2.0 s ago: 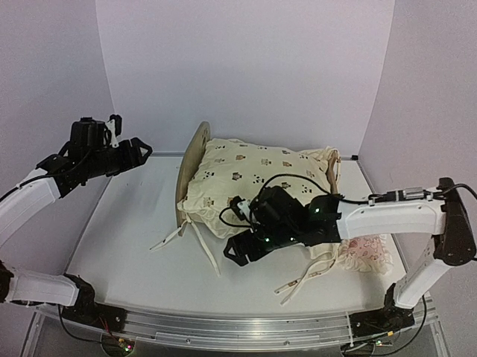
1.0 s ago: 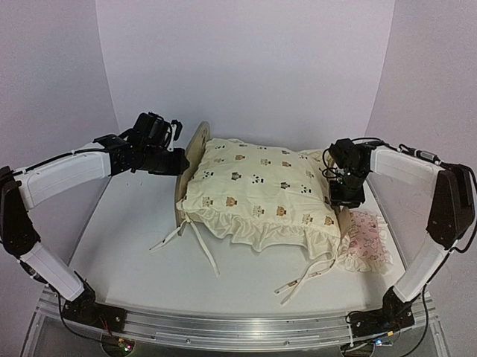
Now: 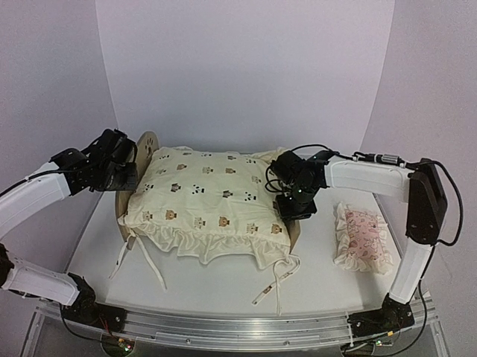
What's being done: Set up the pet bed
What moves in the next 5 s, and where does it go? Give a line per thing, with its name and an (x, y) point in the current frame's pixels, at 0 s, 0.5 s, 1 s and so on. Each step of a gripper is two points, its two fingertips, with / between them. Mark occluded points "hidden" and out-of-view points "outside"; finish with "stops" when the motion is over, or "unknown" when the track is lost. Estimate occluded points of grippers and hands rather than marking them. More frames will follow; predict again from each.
cream bear-print cushion with ties: (209, 202) (205, 203) (204, 203) (204, 203) (204, 203) (204, 202) (199, 196) stops
robot's left gripper: (120, 178)/(134, 177) (132, 124)/(159, 121) (265, 189)/(280, 207) (271, 217)/(280, 235) (268, 230)/(271, 236) (265, 218)/(265, 218) (249, 165)/(249, 165) (244, 164)/(244, 164) (243, 164)/(243, 164) (241, 166)/(241, 166) (240, 170)/(240, 170)
robot's right gripper: (282, 220)/(293, 219) (286, 199)/(312, 197) (324, 221)/(349, 220) (327, 226)/(352, 224) (326, 228)/(352, 227) (318, 231)/(339, 228) (283, 238)/(296, 234) (262, 230)/(276, 223) (263, 226)/(265, 225) (273, 207)/(273, 207) (275, 206)/(275, 206)

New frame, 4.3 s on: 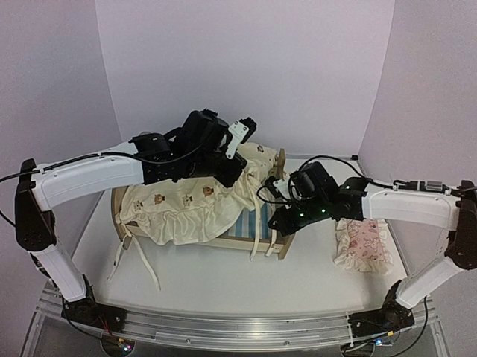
wooden pet bed frame: (201, 202) (202, 202) (202, 202) (203, 202) (203, 202) (203, 201) (198, 205) (188, 211) (186, 208) stops
cream bear-print cushion with ties: (195, 191) (196, 193) (197, 194) (198, 196) (199, 197) (200, 197) (195, 204) (188, 213) (189, 211) (192, 208) (193, 208)
robot's left gripper: (242, 163)/(242, 163) (241, 170)/(241, 170) (240, 174)/(240, 174) (239, 177)/(239, 177) (245, 184)/(245, 184) (249, 184)/(249, 184) (249, 185)/(249, 185) (250, 187)/(256, 191) (244, 185)/(266, 200) (242, 216)/(262, 237) (251, 260)/(267, 282)
robot's right gripper: (270, 224)/(270, 224) (274, 193)/(274, 193) (276, 212)/(277, 212) (268, 221)/(280, 217) (287, 220)/(308, 214) (286, 229)/(302, 225) (290, 227)/(294, 227) (286, 219)/(289, 219) (286, 212)/(289, 211) (286, 210)/(290, 209) (287, 208)/(290, 207)

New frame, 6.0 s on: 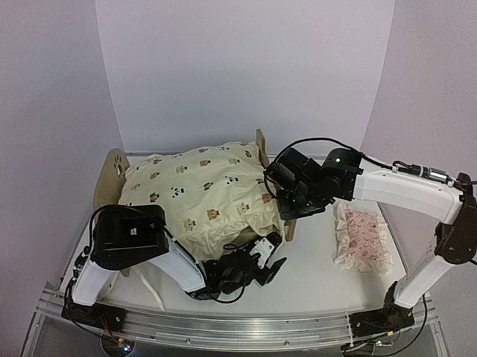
robot's left gripper: (269, 245)/(284, 258) (274, 234)/(286, 242) (283, 234)/(283, 234) (280, 246)/(280, 246) (280, 254)/(280, 254) (271, 264)/(271, 264) (269, 266)/(269, 266) (270, 272)/(270, 272) (272, 281)/(272, 281) (269, 294)/(284, 304) (255, 271)/(270, 283)
robot's right gripper: (288, 208)/(292, 207) (289, 207)/(293, 206) (289, 207)/(293, 206) (288, 209)/(292, 209) (288, 217)/(292, 217) (285, 225)/(289, 224) (283, 218)/(290, 219) (283, 216)/(311, 216) (300, 245)/(325, 244) (300, 250)/(325, 249) (293, 259)/(314, 258)

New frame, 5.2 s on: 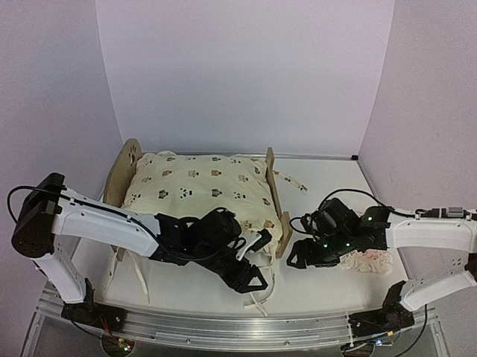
robot's left gripper: (254, 277)/(266, 287) (283, 299)/(286, 302) (279, 294)/(298, 314) (252, 285)/(264, 299) (259, 307)/(261, 311) (262, 307)/(262, 307) (266, 304)/(266, 304) (282, 299)/(282, 299) (283, 297)/(295, 310) (243, 287)/(253, 301) (235, 302)/(243, 315)
robot's right gripper: (288, 263)/(308, 262) (296, 257)/(318, 256) (315, 252)/(338, 251) (312, 256)/(335, 254) (306, 270)/(325, 267) (306, 289)/(312, 288) (266, 291)/(270, 291) (303, 278)/(306, 277) (323, 272)/(327, 272) (300, 265)/(310, 262) (294, 264)/(304, 261)

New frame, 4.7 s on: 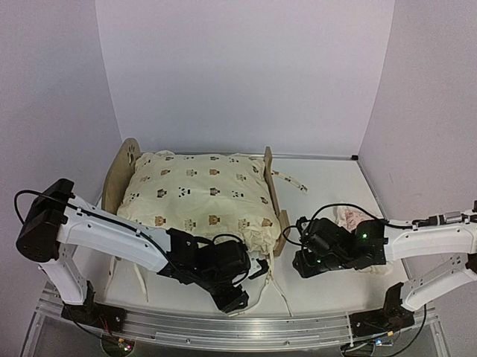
robot's left gripper: (236, 293)/(245, 307) (237, 307)/(244, 318) (245, 311)/(245, 312) (250, 305)/(250, 305) (253, 304)/(253, 304) (252, 304)/(252, 304) (253, 302)/(253, 302) (254, 301)/(254, 301) (254, 302)/(254, 302) (255, 296)/(255, 296) (257, 273)/(257, 273)
robot's right gripper: (294, 264)/(304, 261) (295, 262)/(305, 259) (297, 264)/(306, 261) (273, 266)/(287, 263) (262, 255)/(274, 252) (263, 252)/(272, 250) (268, 268)/(280, 263) (268, 264)/(278, 260) (270, 260)/(273, 259) (273, 260)/(273, 260) (278, 259)/(278, 259)

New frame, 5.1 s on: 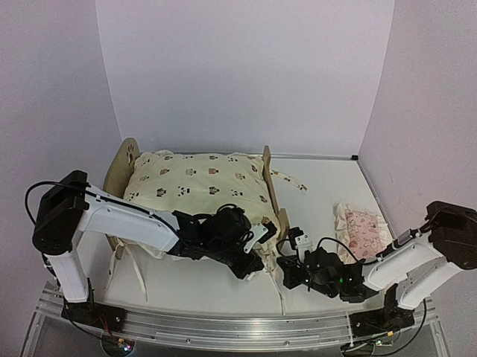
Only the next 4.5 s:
robot's left gripper: (262, 268)/(262, 268) (270, 265)/(270, 265) (276, 260)/(276, 261) (276, 259)/(281, 263) (271, 261)/(278, 266) (268, 264)/(274, 268) (280, 258)/(280, 258) (287, 250)/(288, 250) (283, 260)/(288, 262) (279, 270)/(285, 272)
robot's right gripper: (278, 259)/(278, 259) (275, 264)/(275, 264) (274, 264)/(274, 264) (277, 265)/(277, 265) (283, 263)/(283, 263) (285, 263)/(285, 263) (286, 260)/(286, 260) stops

